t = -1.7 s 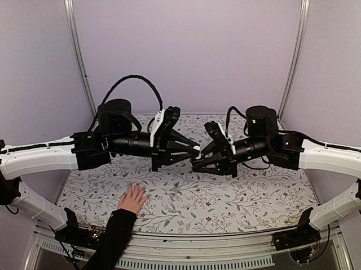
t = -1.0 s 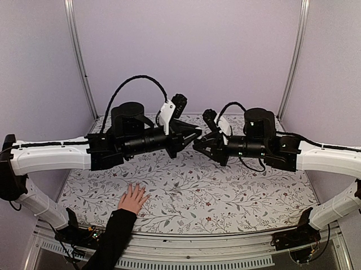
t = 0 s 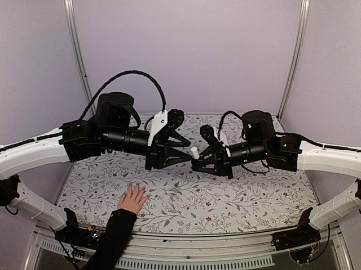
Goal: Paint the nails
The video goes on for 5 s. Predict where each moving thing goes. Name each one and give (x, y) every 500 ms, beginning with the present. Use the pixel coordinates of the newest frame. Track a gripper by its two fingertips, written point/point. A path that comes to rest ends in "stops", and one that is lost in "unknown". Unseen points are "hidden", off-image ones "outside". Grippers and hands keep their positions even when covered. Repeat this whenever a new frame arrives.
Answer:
dark nail polish bottle: (197, 163) (196, 168) (195, 173) (194, 175) (194, 175) (194, 175) (194, 173) (197, 166) (200, 162) (202, 171) (201, 178)
white brush cap: (195, 153) (194, 158) (192, 163) (191, 166) (191, 166) (191, 166) (192, 164) (194, 157) (198, 152) (202, 161) (202, 167)
robot's left gripper: (190, 145)/(191, 159) (191, 155)/(192, 167) (192, 160)/(192, 169) (192, 163)/(192, 167) (192, 163)/(192, 167) (191, 163)/(191, 167) (192, 162)/(192, 166) (195, 155)/(196, 159) (186, 145)/(188, 162) (194, 151)/(189, 168) (203, 159)/(200, 168)
robot's right gripper: (193, 168)/(193, 162) (192, 177)/(192, 171) (191, 180)/(190, 174) (191, 180)/(190, 175) (190, 180)/(190, 175) (190, 179)/(190, 174) (190, 179)/(190, 173) (193, 170)/(194, 165) (195, 161)/(196, 156) (200, 179)/(196, 173) (199, 186)/(195, 180)

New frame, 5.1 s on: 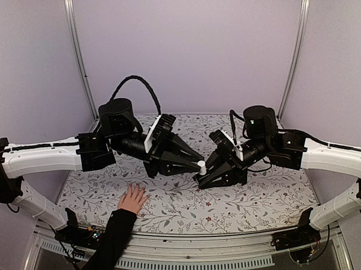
dark nail polish bottle: (201, 178) (202, 174) (202, 165) (202, 139) (202, 133) (204, 132) (202, 147) (197, 165) (196, 169) (195, 172) (195, 173)
white brush cap: (202, 168) (202, 164) (202, 154) (202, 127) (201, 122) (203, 122) (201, 138) (194, 156) (193, 159) (192, 162) (191, 163)
robot's left gripper: (203, 161)/(200, 169) (204, 163)/(203, 168) (204, 149)/(204, 154) (202, 125)/(204, 128) (200, 121)/(203, 123) (194, 123)/(204, 133) (184, 136)/(185, 150) (186, 156)/(187, 167) (189, 157)/(189, 168) stops
robot's right gripper: (200, 187)/(195, 180) (199, 186)/(195, 180) (196, 169)/(195, 163) (196, 140)/(199, 135) (196, 134)/(200, 130) (199, 129)/(203, 124) (195, 157)/(196, 152) (192, 171)/(192, 166) (191, 175)/(191, 169) (190, 177)/(190, 171) (190, 178)/(190, 172)

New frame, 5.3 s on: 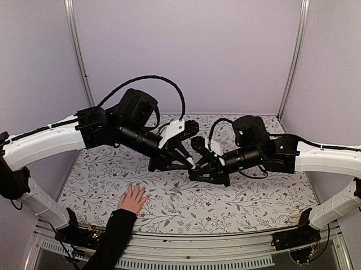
white brush cap: (191, 163) (191, 163) (191, 161) (191, 159) (190, 158) (189, 156) (188, 156) (188, 156) (187, 155) (185, 152) (177, 150)
robot's left gripper: (191, 160)/(191, 167) (191, 162)/(191, 166) (191, 160)/(191, 164) (190, 158)/(190, 162) (189, 156)/(189, 160) (188, 155)/(188, 158) (187, 154)/(188, 158) (186, 153)/(187, 156) (187, 155)/(187, 158) (185, 151)/(185, 154) (177, 149)/(178, 152)

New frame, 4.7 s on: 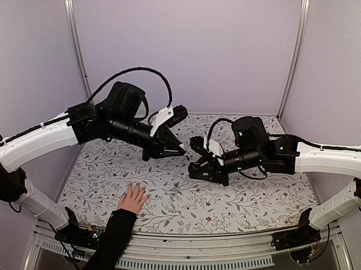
dark nail polish bottle: (195, 170) (194, 171) (193, 174) (193, 176) (193, 177) (193, 177) (193, 177) (194, 176) (204, 161) (212, 149) (219, 139)
white brush cap: (184, 150) (175, 151) (177, 152) (180, 156) (184, 160) (185, 162) (185, 162) (173, 151) (153, 154) (147, 164) (141, 172)
robot's left gripper: (183, 149)/(183, 152) (173, 148)/(173, 151) (175, 151)/(175, 154) (182, 158)/(181, 161) (183, 159)/(183, 162) (185, 161)/(185, 164) (185, 162)/(185, 166) (173, 149)/(173, 152) (152, 153)/(154, 155) (143, 167)/(146, 168) (140, 173)/(143, 174)
robot's right gripper: (190, 176)/(190, 170) (190, 176)/(191, 170) (189, 180)/(189, 174) (189, 183)/(189, 177) (189, 183)/(189, 177) (189, 183)/(189, 177) (189, 183)/(189, 177) (189, 183)/(189, 177) (198, 167)/(199, 161) (206, 151)/(207, 147) (214, 143)/(215, 139)

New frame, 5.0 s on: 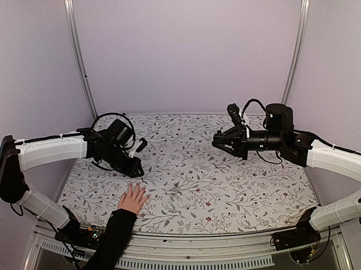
dark nail polish bottle: (219, 138) (222, 142) (225, 144) (228, 142) (231, 139) (232, 138) (233, 137) (232, 138) stops
white brush cap: (140, 173) (141, 169) (140, 166) (135, 164) (135, 166) (139, 174) (140, 178) stops
robot's left gripper: (140, 173)/(143, 174) (146, 171)/(147, 172) (139, 165)/(141, 166) (132, 159)/(134, 160) (132, 165)/(134, 166) (138, 173)/(141, 174) (139, 181)/(142, 182) (140, 176)/(142, 178) (140, 177)/(143, 178) stops
robot's right gripper: (214, 143)/(215, 139) (217, 149)/(218, 145) (219, 147)/(220, 143) (223, 147)/(224, 143) (224, 144)/(225, 141) (226, 142)/(228, 139) (228, 140)/(229, 136) (227, 141)/(229, 137) stops

